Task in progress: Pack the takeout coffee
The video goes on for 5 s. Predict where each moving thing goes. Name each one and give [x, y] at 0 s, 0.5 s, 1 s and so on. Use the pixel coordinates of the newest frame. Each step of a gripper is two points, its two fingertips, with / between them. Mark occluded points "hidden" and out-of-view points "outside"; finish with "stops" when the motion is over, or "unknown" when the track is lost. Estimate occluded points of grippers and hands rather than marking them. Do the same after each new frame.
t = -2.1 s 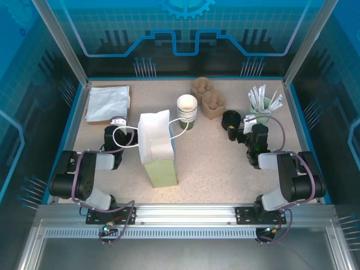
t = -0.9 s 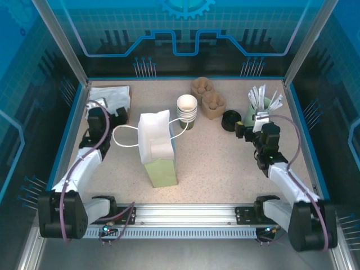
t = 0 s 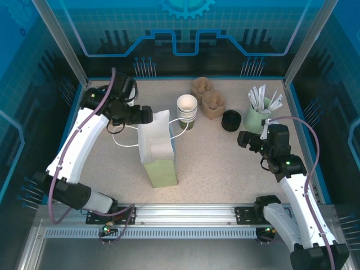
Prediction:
green paper bag with white handles: [157, 148] [157, 147] [152, 133] [148, 113] [146, 108] stops
robot's left gripper: [127, 120]/[148, 119] [135, 121]/[140, 121] [139, 105]/[139, 105] [133, 82]/[133, 82] [125, 75]/[136, 73] [110, 71]/[133, 68] [104, 100]/[126, 95] [118, 138]/[136, 132] [138, 148]/[151, 140] [142, 148]/[154, 138] [144, 146]/[156, 136]
robot's right gripper: [243, 134]/[263, 139] [243, 135]/[264, 139] [243, 135]/[263, 140] [243, 136]/[264, 141] [244, 137]/[265, 141] [245, 137]/[266, 142] [245, 137]/[266, 141] [241, 135]/[262, 139] [227, 127]/[245, 130] [200, 107]/[212, 109] [193, 101]/[200, 103]

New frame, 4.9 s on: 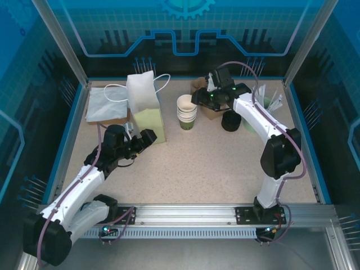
green paper cup: [187, 107] [187, 107] [189, 99] [191, 92] [196, 120] [199, 143] [199, 145] stops
robot's left gripper: [144, 146]/[156, 136] [144, 146]/[156, 135] [144, 146]/[156, 135] [143, 145]/[156, 135] [144, 145]/[157, 136] [148, 147]/[161, 138] [150, 147]/[163, 138] [152, 144]/[165, 136] [156, 144]/[170, 138] stops
robot's right gripper: [193, 101]/[201, 104] [194, 103]/[197, 105] [195, 100]/[196, 100] [200, 89]/[201, 89] [211, 117]/[212, 117] [208, 139]/[209, 139] [205, 140]/[207, 140] [210, 136]/[219, 136] [222, 121]/[230, 119] [221, 122]/[228, 120] [222, 122]/[227, 121]

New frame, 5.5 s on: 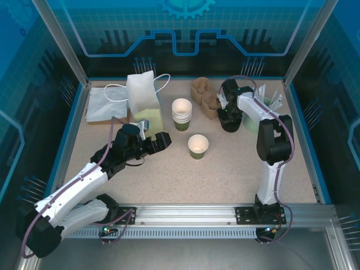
black plastic lid: [231, 119] [233, 111] [226, 103] [219, 109] [216, 114] [213, 116] [212, 117] [203, 128] [194, 137] [194, 140] [195, 141]
robot's left gripper: [156, 144]/[170, 139] [157, 135]/[172, 134] [167, 113]/[180, 126] [195, 105]/[203, 130] [208, 102]/[214, 127] [210, 104]/[214, 127] [211, 107]/[214, 127] [201, 119]/[204, 137] [191, 128]/[193, 144] [194, 134]/[193, 148] [196, 135]/[195, 148]
robot's right gripper: [223, 122]/[225, 122] [225, 113]/[227, 113] [220, 102]/[222, 103] [218, 107]/[218, 108] [215, 111]/[216, 111] [212, 113]/[212, 114] [211, 113]/[211, 114] [217, 118]/[222, 122] [230, 150]/[244, 152] [234, 152]/[254, 154] [240, 152]/[260, 156]

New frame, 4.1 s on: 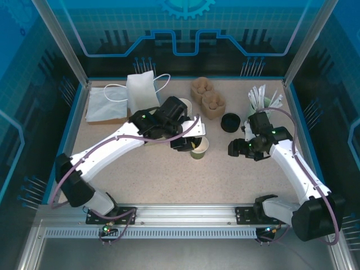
black plastic lid: [192, 138] [194, 140] [196, 142] [196, 142] [197, 143] stops
robot's left gripper: [191, 130]/[193, 145] [194, 134]/[194, 148] [196, 135]/[195, 148] [197, 136]/[196, 149] [198, 135]/[196, 150] [198, 133]/[196, 150] [193, 122]/[199, 141] [173, 144]/[187, 144] [180, 143]/[192, 138] [183, 145]/[192, 141] [184, 147]/[194, 144]
robot's right gripper: [231, 152]/[246, 154] [235, 153]/[255, 155] [240, 152]/[260, 157] [239, 152]/[259, 157] [239, 152]/[259, 157] [239, 152]/[258, 157] [230, 148]/[244, 152] [211, 140]/[223, 142] [204, 140]/[215, 142] [202, 142]/[212, 144] [204, 143]/[212, 144]

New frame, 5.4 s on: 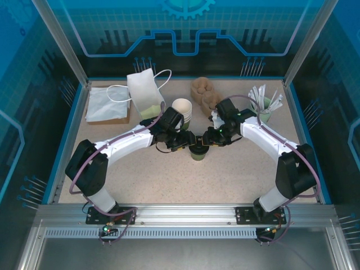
green paper cup: [199, 148] [199, 148] [199, 148] [199, 148] [199, 148] [199, 148] [199, 148] [199, 148] [199, 148] [199, 148] [215, 147]
black plastic lid: [199, 145] [199, 145] [199, 145] [199, 145] [199, 145] [199, 145] [199, 145] [199, 145] [199, 145] [199, 145] [215, 144]
robot's left gripper: [184, 147]/[193, 144] [185, 147]/[193, 144] [185, 147]/[194, 144] [182, 146]/[194, 143] [183, 147]/[193, 144] [185, 147]/[193, 144] [180, 146]/[193, 143] [158, 147]/[175, 143] [151, 148]/[169, 144] stops
robot's right gripper: [204, 144]/[210, 145] [205, 144]/[210, 145] [205, 144]/[210, 145] [205, 143]/[211, 144] [206, 144]/[211, 144] [206, 144]/[212, 145] [204, 140]/[219, 138] [194, 147]/[213, 139] [192, 150]/[209, 141] [191, 152]/[208, 142] [192, 153]/[207, 144]

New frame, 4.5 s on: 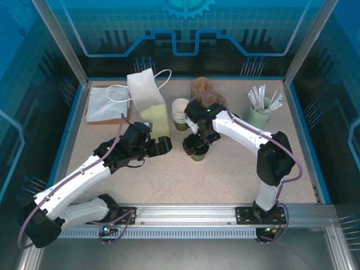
green paper cup: [199, 148] [215, 147] [231, 145] [249, 145] [256, 147] stops
black plastic lid: [199, 145] [215, 144] [232, 143] [251, 143] [258, 143] stops
robot's left gripper: [151, 148]/[169, 144] [151, 148]/[169, 144] [151, 148]/[169, 145] [152, 148]/[170, 144] [153, 147]/[171, 143] [153, 144]/[171, 140] [151, 143]/[170, 138] [144, 135]/[163, 130] [119, 120]/[135, 108] [118, 105]/[137, 96] [120, 102]/[137, 95]
robot's right gripper: [191, 152]/[208, 142] [192, 153]/[207, 144] [211, 150]/[227, 144] [242, 145]/[259, 146] [248, 145]/[267, 148] [248, 143]/[269, 146] [253, 136]/[275, 138] [243, 125]/[261, 125] [233, 126]/[249, 125] [233, 128]/[250, 127] [234, 129]/[250, 129]

